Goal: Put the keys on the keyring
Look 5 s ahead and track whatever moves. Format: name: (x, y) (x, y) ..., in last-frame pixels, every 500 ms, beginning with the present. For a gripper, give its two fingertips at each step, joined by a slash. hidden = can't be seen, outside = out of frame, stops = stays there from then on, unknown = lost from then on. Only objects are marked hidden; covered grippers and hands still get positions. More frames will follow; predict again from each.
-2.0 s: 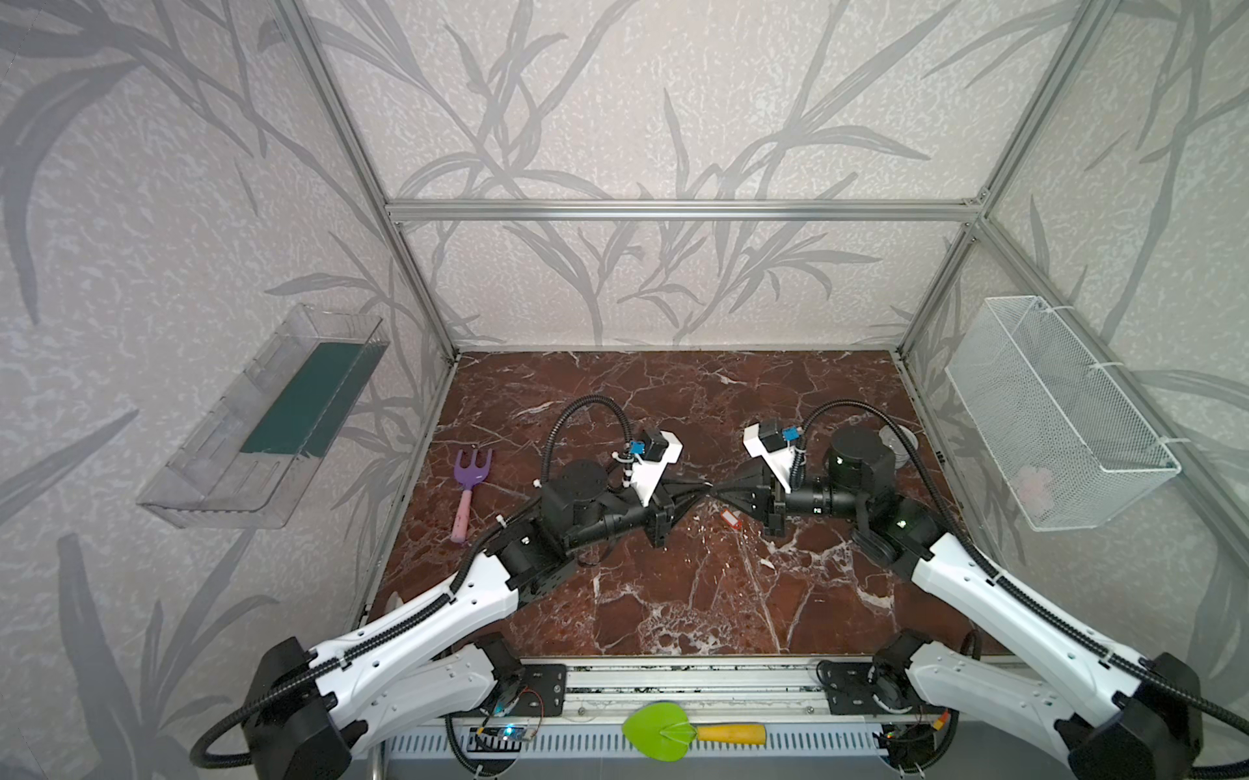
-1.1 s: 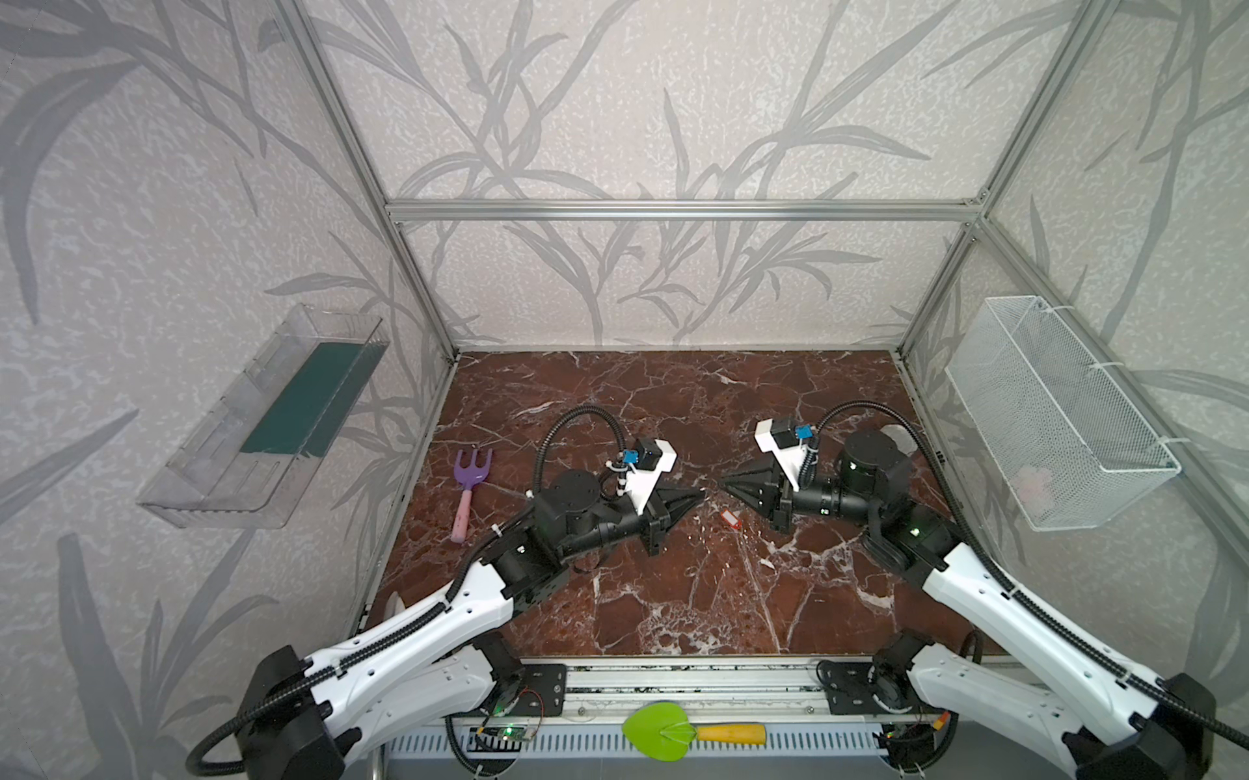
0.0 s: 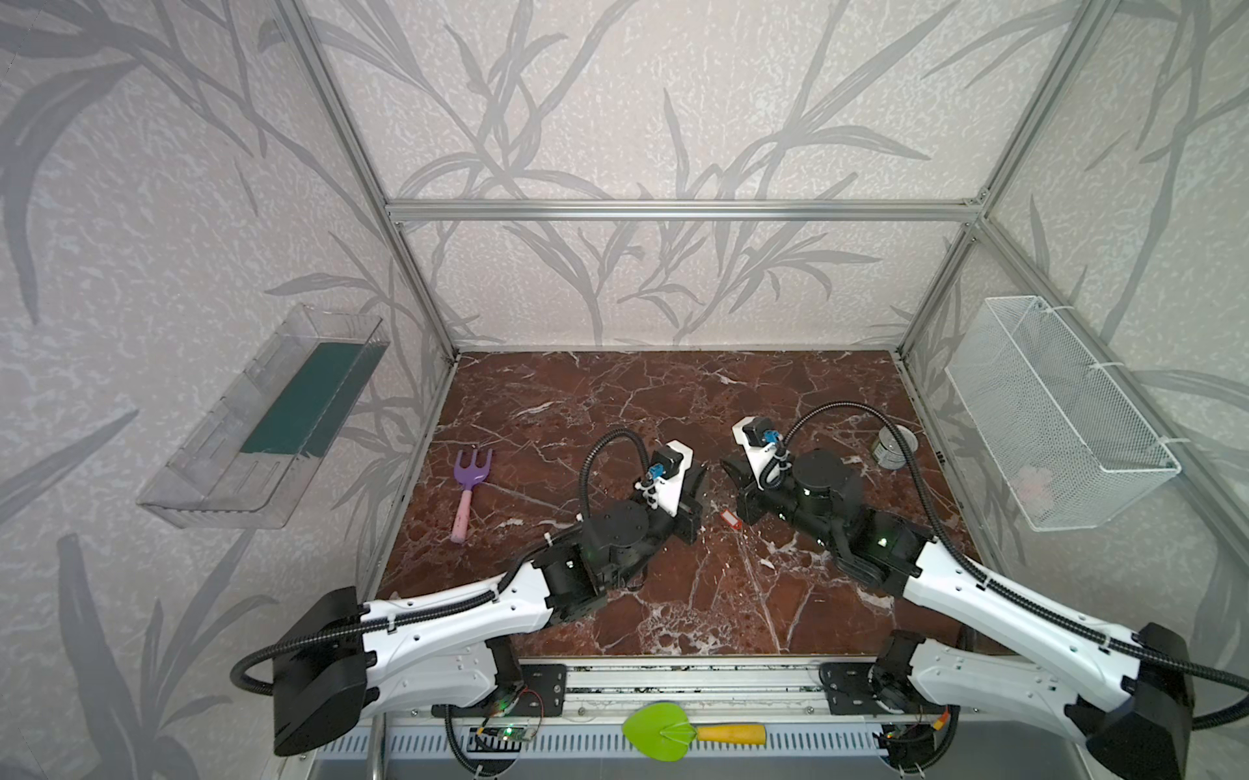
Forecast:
metal keyring plate with rings: (705, 474) (708, 474) (710, 474) (711, 474) (712, 473) (701, 474) (676, 484) (691, 493) (693, 491) (695, 489) (693, 480)
left gripper: (703, 466)/(706, 470) (706, 466)/(710, 470) (708, 466)/(712, 470) (709, 465)/(713, 469) (710, 464)/(714, 468) (701, 463)/(705, 466) (676, 467)/(677, 471) (689, 480)/(689, 484) (693, 480)/(693, 484) (693, 478)/(693, 482) (692, 469)/(692, 473)
right gripper: (724, 460)/(720, 466) (720, 461)/(716, 467) (716, 462)/(712, 468) (716, 462)/(712, 467) (715, 463)/(712, 467) (715, 465)/(712, 472) (722, 473)/(718, 482) (714, 489)/(708, 505) (718, 489)/(712, 505) (715, 489)/(709, 504) (707, 489)/(702, 503)

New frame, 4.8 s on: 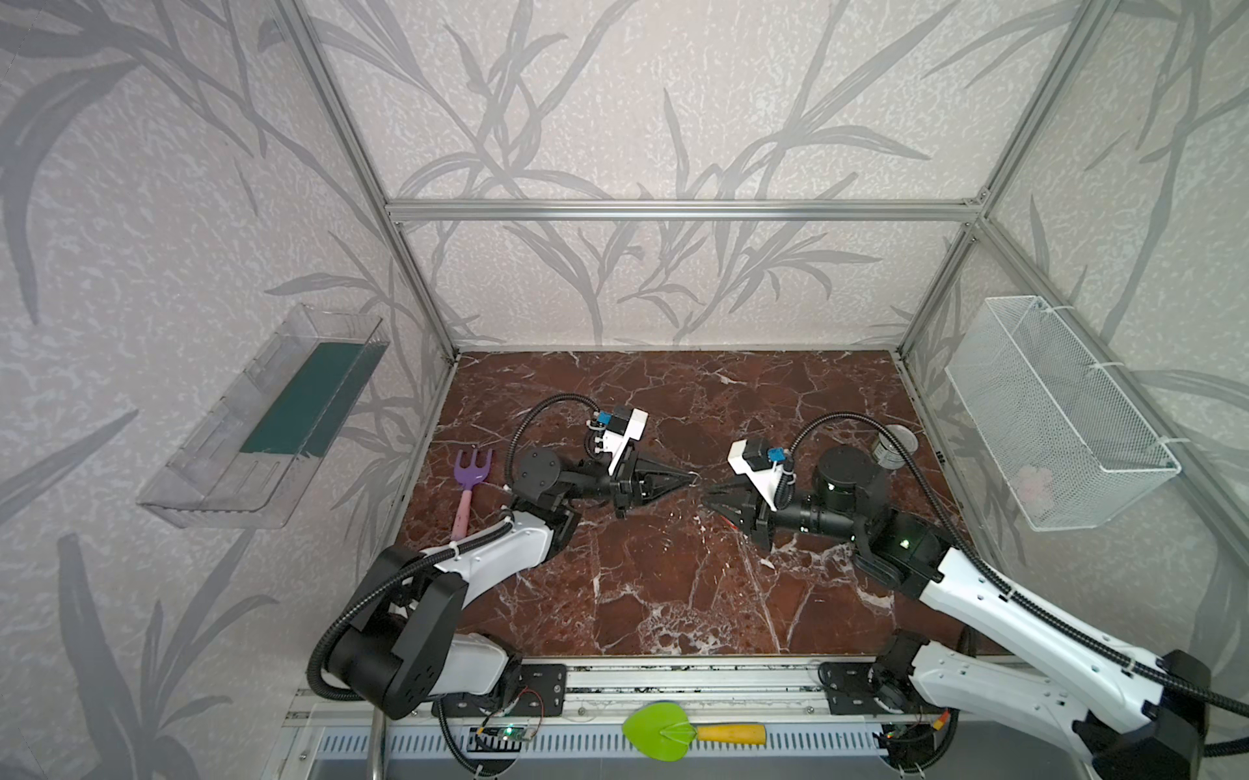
metal keyring plate with rings: (695, 486) (691, 470) (686, 466) stops
left gripper: (693, 476)/(693, 480) (689, 456)/(689, 460) (686, 450)/(686, 454) stops
right gripper: (708, 489)/(703, 503) (705, 489)/(701, 503) (696, 484)/(689, 499) (691, 483)/(683, 498) (688, 485)/(680, 499) (687, 485)/(679, 499) stops

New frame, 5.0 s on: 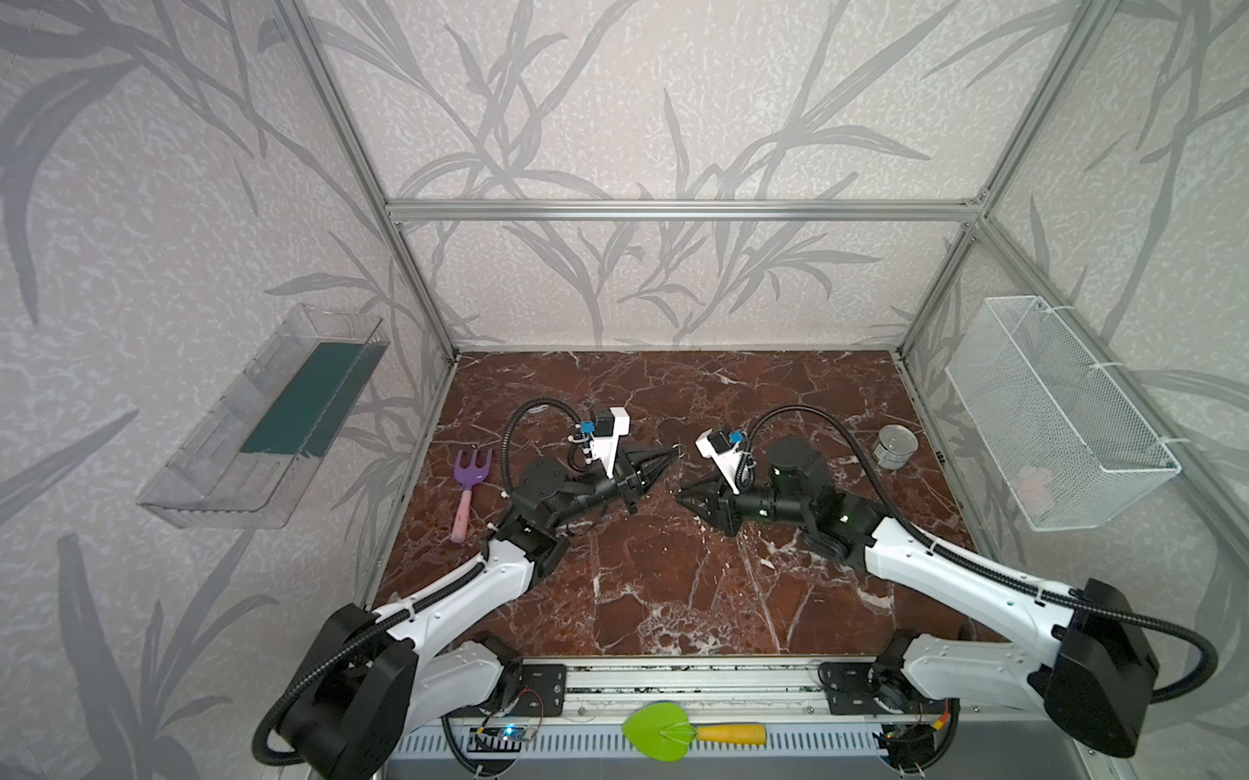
metal keyring plate with rings: (679, 462) (677, 462) (669, 464) (663, 466) (662, 474) (665, 480) (674, 487) stops
left gripper: (677, 448)/(679, 452) (677, 450)/(679, 454) (665, 454)/(667, 458) (660, 458)/(662, 462) (660, 468)/(662, 472) (662, 474)/(663, 478) (671, 484)/(673, 487) (679, 491)/(681, 495) stops
right gripper: (679, 489)/(675, 499) (679, 489)/(677, 495) (681, 482)/(679, 487) (687, 472)/(685, 478) (695, 452)/(693, 456) (693, 464)/(691, 468) (690, 475)/(689, 480) stops

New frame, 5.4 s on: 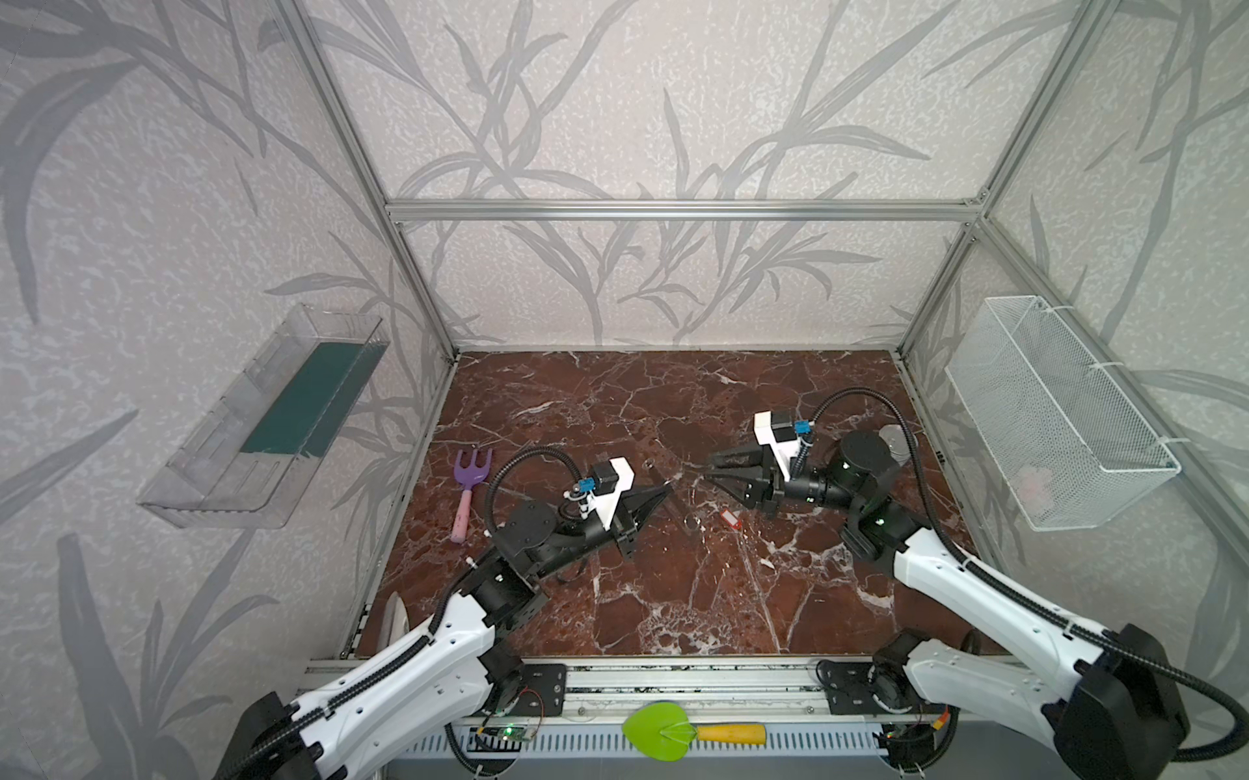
metal keyring plate with rings: (673, 489) (677, 491) (673, 501) (671, 501) (670, 501) (669, 503) (682, 498) (696, 498) (704, 501) stops
key with red tag: (730, 519) (730, 519) (730, 519) hidden hidden hidden hidden (722, 496) stops
left gripper: (669, 486)/(671, 489) (673, 489)/(677, 493) (667, 497)/(671, 501) (665, 497)/(669, 501) (664, 499)/(668, 503) (663, 501)/(667, 505) (679, 495)/(682, 499) (694, 494)/(698, 498) (704, 498)/(706, 502) stops
right gripper: (705, 458)/(703, 474) (722, 468)/(718, 480) (732, 509)/(726, 517) (722, 507)/(726, 519) (723, 510)/(726, 517) (726, 484)/(724, 488) (727, 485)/(726, 489) (724, 492)/(724, 496) stops

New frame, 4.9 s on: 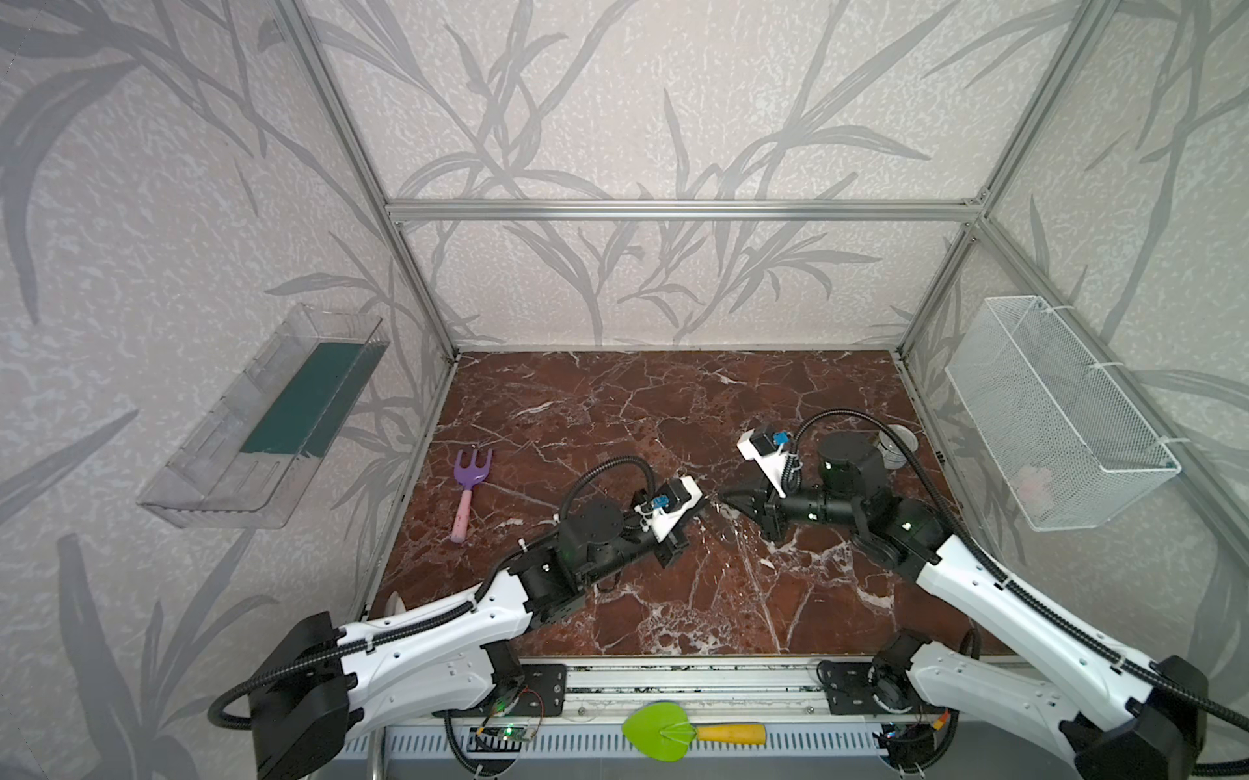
key with red tag: (714, 497) (713, 496) (706, 492) (707, 499) (712, 505) (712, 505) (713, 504) (714, 503) (712, 503) (712, 514) (708, 522)
left gripper: (706, 497)/(708, 501) (704, 494)/(706, 498) (697, 483)/(699, 487) (701, 486)/(702, 490) (709, 493)/(709, 497) (710, 493)/(710, 497) (711, 492)/(711, 497) (711, 488)/(711, 496) (701, 485)/(704, 500) (685, 492)/(690, 506) (680, 500)/(686, 514)
right gripper: (716, 493)/(716, 497) (715, 491)/(715, 494) (726, 478)/(721, 490) (730, 479)/(724, 497) (721, 486)/(717, 505) (715, 486)/(714, 505) (713, 487)/(713, 501) (710, 490)/(710, 495) (709, 493)/(709, 497) (702, 500)/(702, 505) (698, 510)/(698, 516)

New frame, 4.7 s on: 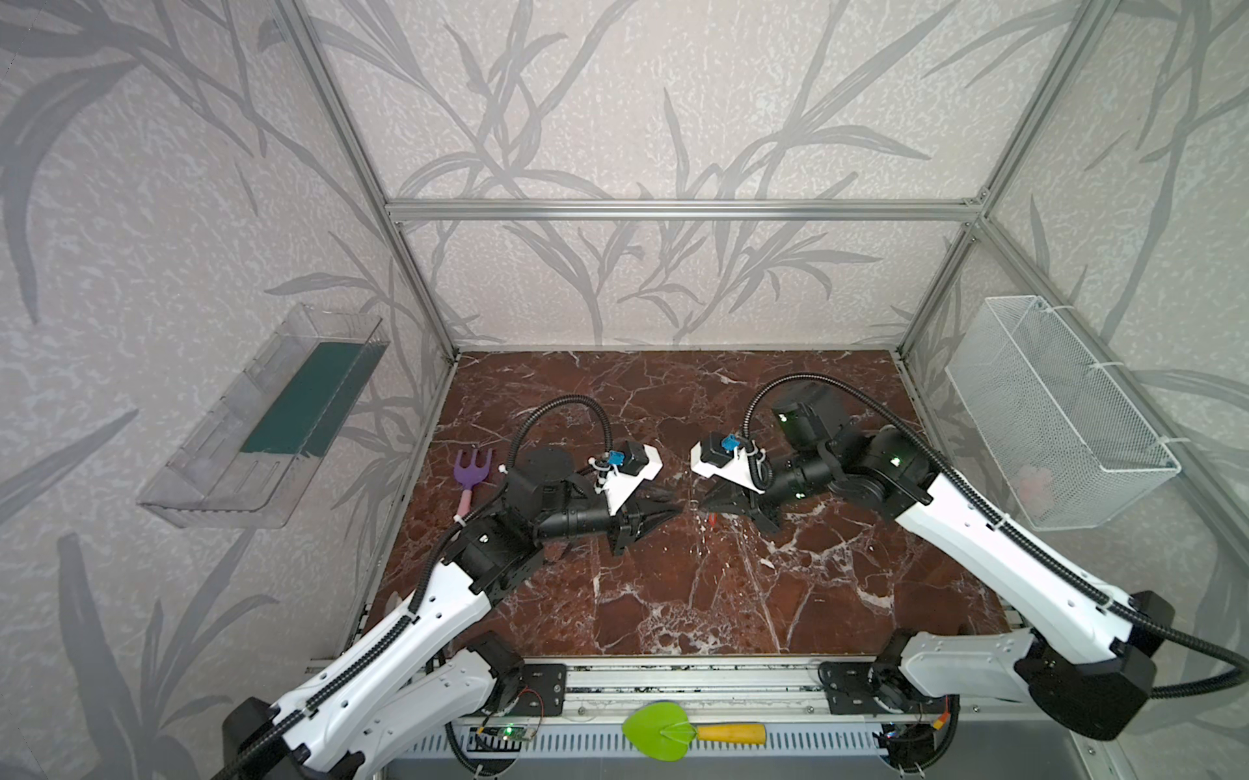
left gripper: (677, 495)/(683, 509) (683, 505)/(689, 519) (681, 505)/(689, 519) (693, 514)/(695, 522) (696, 518)/(696, 524) (693, 514)/(693, 519) (691, 505)/(691, 509) (691, 502)/(691, 505) (687, 510)/(687, 514) stops
right gripper: (699, 503)/(699, 509) (697, 517)/(697, 523) (697, 517)/(697, 523) (697, 515)/(697, 521) (698, 517)/(699, 527) (697, 516)/(698, 526) (693, 511)/(693, 518) (695, 520)/(691, 536) (712, 511)/(709, 531) (701, 512)/(702, 527) (689, 517)/(691, 525)

